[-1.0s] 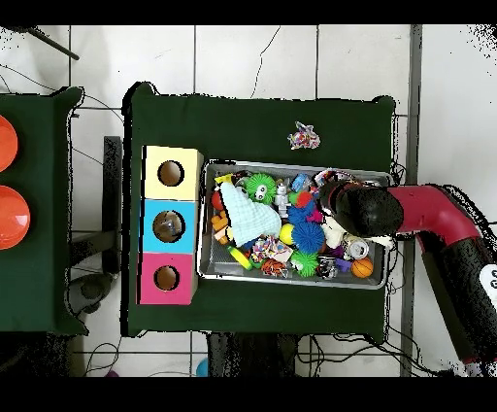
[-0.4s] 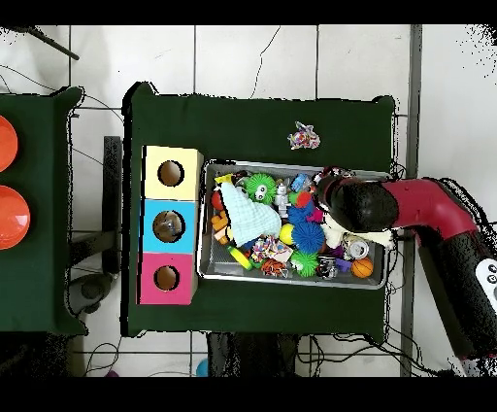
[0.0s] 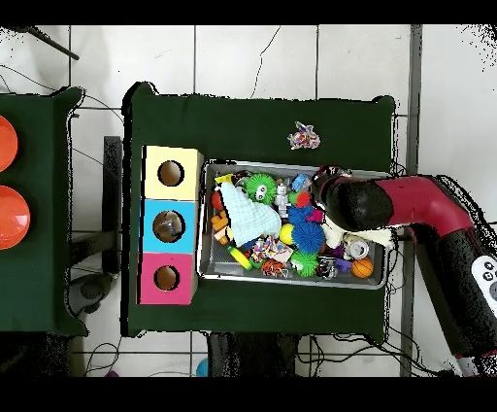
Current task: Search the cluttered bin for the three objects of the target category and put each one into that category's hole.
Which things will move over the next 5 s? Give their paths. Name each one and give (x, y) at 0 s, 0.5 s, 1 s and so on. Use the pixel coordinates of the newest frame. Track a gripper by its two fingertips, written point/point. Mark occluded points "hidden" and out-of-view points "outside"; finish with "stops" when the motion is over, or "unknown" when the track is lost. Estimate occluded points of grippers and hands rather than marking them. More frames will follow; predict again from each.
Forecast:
gripper: (313, 189)/(318, 174) (315, 191)/(320, 176) (317, 193)/(321, 178) (317, 195)/(322, 181) (317, 196)/(322, 181) (315, 193)/(319, 178) (315, 193)/(319, 178) (317, 194)/(322, 179) (323, 195)/(329, 180) stops

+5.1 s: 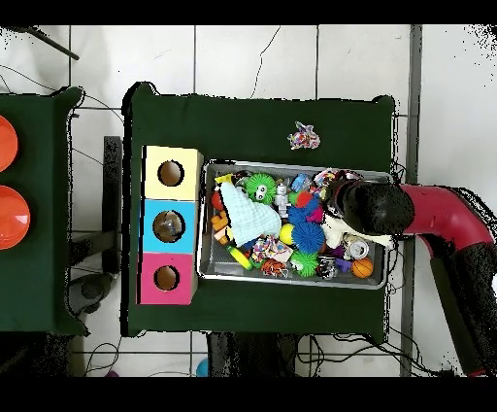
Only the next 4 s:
gripper: (325, 196)/(331, 182) (331, 198)/(339, 183) (334, 200)/(341, 186) (334, 201)/(341, 186) (329, 200)/(336, 185) (326, 201)/(332, 186) (331, 203)/(338, 189) (337, 213)/(348, 202) (336, 213)/(351, 208)

